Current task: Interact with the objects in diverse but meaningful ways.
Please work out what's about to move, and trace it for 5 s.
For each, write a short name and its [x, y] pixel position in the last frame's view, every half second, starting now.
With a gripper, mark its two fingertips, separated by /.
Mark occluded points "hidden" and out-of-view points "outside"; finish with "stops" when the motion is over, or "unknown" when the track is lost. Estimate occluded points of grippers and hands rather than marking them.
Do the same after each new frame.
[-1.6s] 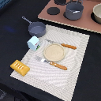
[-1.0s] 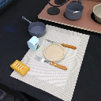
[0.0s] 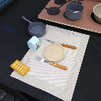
gripper: outside outside [74, 0]/outside outside outside outside [75, 2]/outside [69, 8]/[71, 6] [62, 15]/[65, 13] [58, 23]/[61, 20] [51, 31]/[55, 29]

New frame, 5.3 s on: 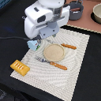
gripper: [46, 38]/[50, 36] [40, 43]/[44, 41] [39, 41]/[42, 38] [40, 40]/[43, 36] [40, 43]/[43, 39] [38, 43]/[41, 40] [38, 43]/[40, 39] [37, 42]/[39, 39] [36, 43]/[39, 39] [36, 43]/[39, 39] [38, 41]/[40, 38]

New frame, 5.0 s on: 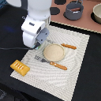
light blue milk carton: [35, 42] [44, 28] [55, 15] [63, 10] [66, 11] [66, 15] [64, 21] [61, 27] [60, 31] [60, 32] [60, 32]
gripper: [38, 41]/[40, 38] [47, 25]/[49, 22] [60, 8]/[61, 5] [68, 4]/[68, 1] [71, 8]/[72, 5] [71, 13]/[71, 9] [68, 18]/[69, 14] [65, 25]/[66, 22] [62, 31]/[64, 28] [68, 26]/[69, 22] [70, 18]/[71, 15]

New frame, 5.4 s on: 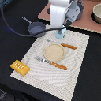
gripper: [64, 25]/[66, 22] [54, 38]/[56, 35] [41, 54]/[44, 50] [26, 70]/[31, 66] [16, 74]/[21, 70] [13, 69]/[18, 65] [18, 65]/[23, 61] [23, 66]/[27, 62] [25, 69]/[29, 65] [25, 69]/[29, 65] [28, 69]/[32, 65]

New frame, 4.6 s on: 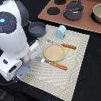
yellow bread loaf: hidden hidden hidden hidden hidden hidden [53, 48] [53, 51] [53, 52] [54, 52] [54, 52]
gripper: [25, 69]/[29, 65] [29, 68]/[33, 64] [40, 56]/[44, 52] [56, 40]/[59, 36] [63, 39]/[65, 35] [63, 44]/[65, 40] [60, 49]/[63, 45] [59, 51]/[62, 47] [60, 54]/[62, 50] [61, 55]/[63, 51] [65, 50]/[67, 46]

